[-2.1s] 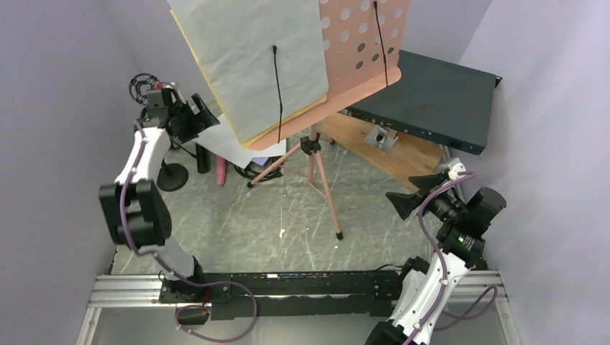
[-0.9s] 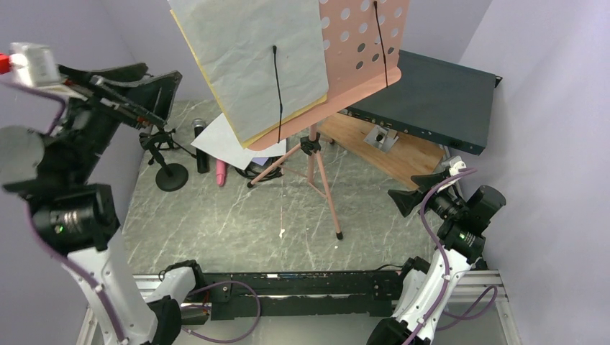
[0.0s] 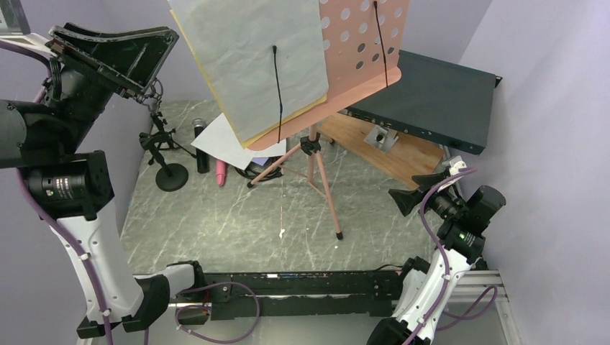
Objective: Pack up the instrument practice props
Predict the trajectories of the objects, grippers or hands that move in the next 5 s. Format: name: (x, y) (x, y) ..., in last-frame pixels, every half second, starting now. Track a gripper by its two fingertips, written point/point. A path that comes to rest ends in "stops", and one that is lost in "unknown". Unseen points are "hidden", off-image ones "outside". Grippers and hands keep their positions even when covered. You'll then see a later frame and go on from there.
white sheet of paper: (255, 53) (255, 53) (255, 53) (255, 53) (255, 53) (255, 53) (255, 53) (249, 53) (234, 53) (195, 57) (162, 75)
yellow sheet music: (254, 57) (254, 57) (254, 57) (254, 57) (254, 57) (254, 57) (253, 57) (249, 57) (244, 57) (238, 58) (235, 58)
robot's left gripper: (166, 28)/(173, 31) (157, 33)/(159, 40) (172, 22)/(172, 27) (177, 23)/(177, 27) (182, 25)/(182, 28) (188, 30)/(189, 32) (194, 34)/(195, 36) (199, 33)/(199, 33) (177, 34)/(177, 34) (144, 40)/(144, 40) (97, 111)/(97, 111)

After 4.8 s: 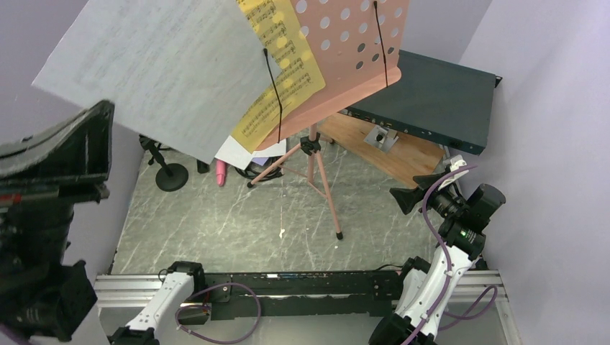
white sheet of paper: (163, 66) (161, 96) (175, 124) (191, 147) (206, 142) (218, 133) (226, 133) (237, 142) stops
robot's left gripper: (107, 93)/(107, 93) (98, 129)/(98, 129) (139, 133)/(139, 133) (157, 128)/(157, 128) (196, 109)/(196, 109) (210, 98)/(210, 98) (214, 87)/(214, 87) (209, 106)/(209, 106) (191, 120)/(201, 113) (183, 127)/(202, 114) (186, 125)/(208, 127)

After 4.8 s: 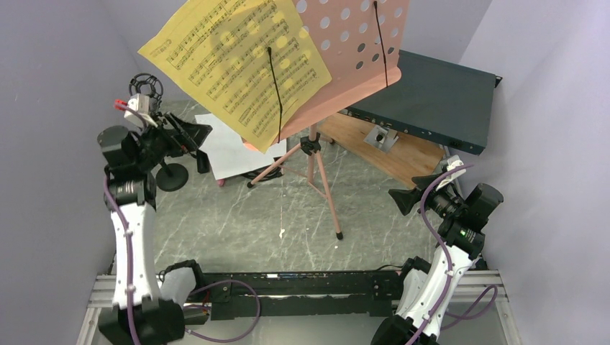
robot's left gripper: (190, 131)/(210, 126) (190, 117)/(210, 128) (202, 117)/(215, 144) (201, 105)/(206, 129) (201, 97)/(204, 112) (202, 96)/(205, 108) (203, 94)/(206, 104) (205, 91)/(207, 100) (205, 85)/(209, 91) (208, 83)/(213, 89) (209, 82)/(215, 93)

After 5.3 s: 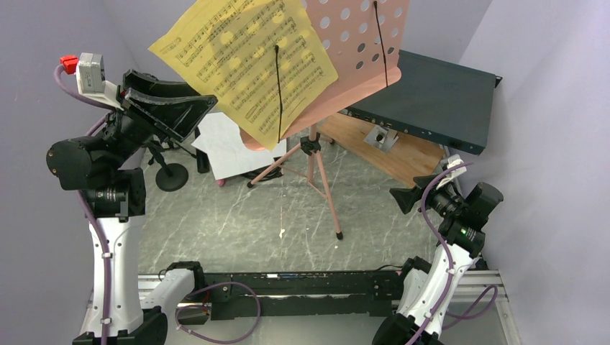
yellow sheet music: (249, 58) (253, 56) (240, 57) (202, 72) (169, 84) (181, 112) (198, 128) (212, 132) (226, 131) (239, 131) (254, 134)
robot's left gripper: (210, 83)/(215, 94) (214, 82)/(216, 85) (204, 80)/(204, 80) (161, 87)/(161, 87) (125, 103)/(125, 103) (137, 112)/(137, 112) (160, 120)/(160, 120) (183, 119)/(183, 119) (208, 115)/(208, 115) (213, 123)/(213, 123) (196, 131)/(209, 120)

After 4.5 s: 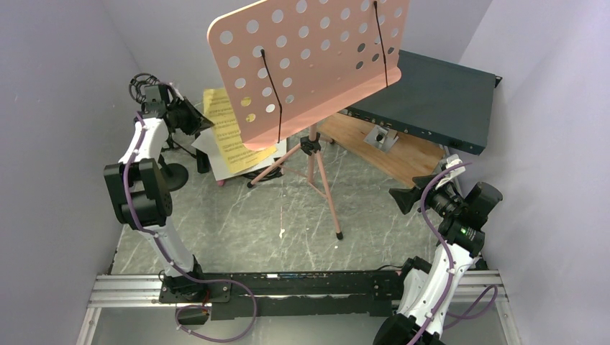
yellow sheet music: (240, 131) (255, 134) (269, 137) stops
robot's left gripper: (212, 124)/(212, 124) (194, 133)/(208, 121) (209, 138)/(220, 132) (240, 141)/(255, 154) (274, 156)/(287, 165) (296, 165)/(303, 160) (302, 154)/(307, 148) (305, 150)/(305, 150) (308, 155)/(305, 143) (287, 169)/(300, 170) (282, 160)/(297, 180)

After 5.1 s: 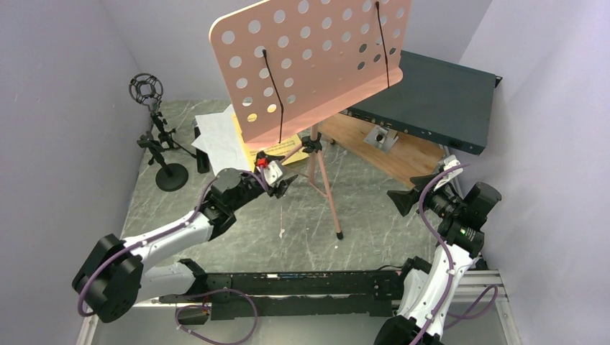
pink tripod music stand: (310, 93) (310, 93) (310, 93) (310, 93) (303, 95) (301, 95) (301, 95) (301, 95) (301, 95) (301, 95) (296, 91)
robot's left gripper: (285, 157)/(297, 174) (297, 146)/(307, 160) (306, 148)/(311, 155) (308, 152)/(308, 152) (305, 154)/(305, 154) (299, 158)/(308, 152) (288, 176)/(302, 174) (267, 168)/(287, 184) (263, 158)/(282, 172) (275, 151)/(288, 164) (287, 159)/(288, 160)
robot's right gripper: (389, 190)/(410, 178) (388, 191)/(410, 178) (388, 191)/(410, 178) (388, 191)/(410, 178) (388, 191)/(410, 178) (388, 191)/(410, 178) (388, 191)/(409, 178) (383, 194)/(401, 180) (344, 203)/(353, 180) (324, 192)/(334, 172) (321, 180)/(322, 179)

